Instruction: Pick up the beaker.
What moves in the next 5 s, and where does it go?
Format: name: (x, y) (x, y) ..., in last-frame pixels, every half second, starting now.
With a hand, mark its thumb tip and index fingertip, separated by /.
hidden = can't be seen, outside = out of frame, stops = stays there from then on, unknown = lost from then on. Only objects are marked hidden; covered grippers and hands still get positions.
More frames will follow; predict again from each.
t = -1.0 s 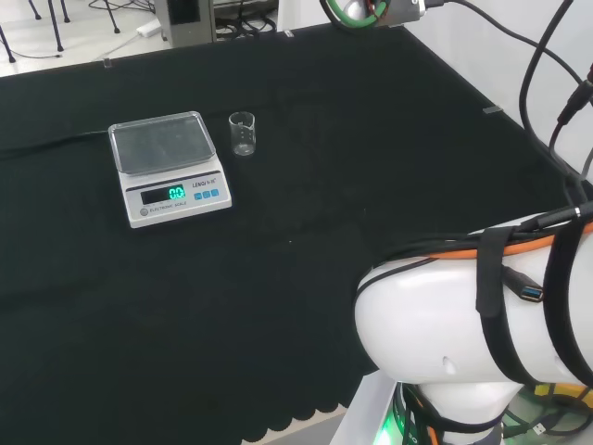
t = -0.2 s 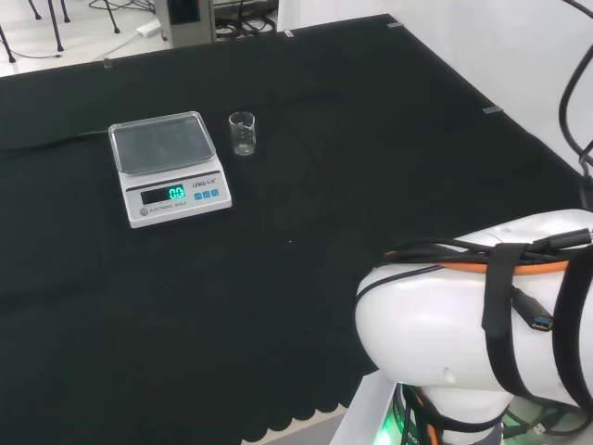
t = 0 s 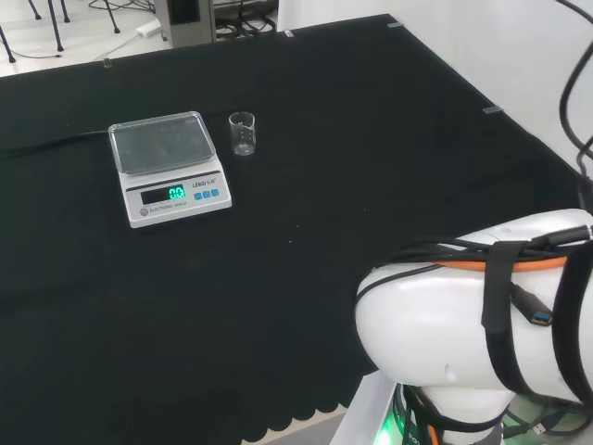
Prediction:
white and black robot hand: outside outside (224, 39)/(237, 11) (210, 65)/(221, 34) (201, 87)/(210, 56) (203, 99)/(211, 72) (217, 98)/(223, 74) (220, 100)/(225, 77) (223, 111)/(227, 87) (226, 121)/(228, 96) (230, 126)/(230, 101)

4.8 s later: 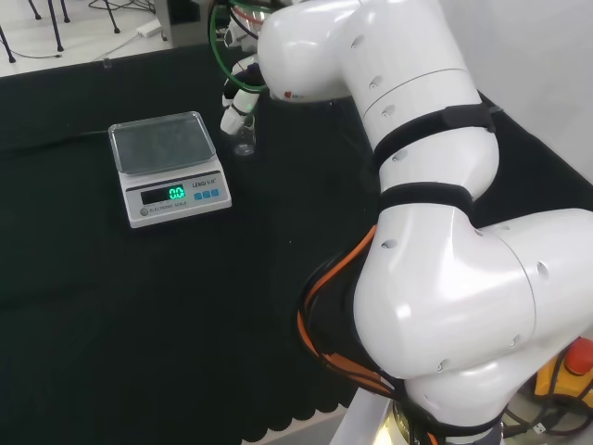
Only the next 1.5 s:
small clear glass beaker: (243, 133) (244, 125) (245, 117) (246, 109)
white and black robot hand: (228, 127)/(229, 102) (233, 125)/(231, 100) (238, 123)/(233, 98) (244, 121)/(234, 95)

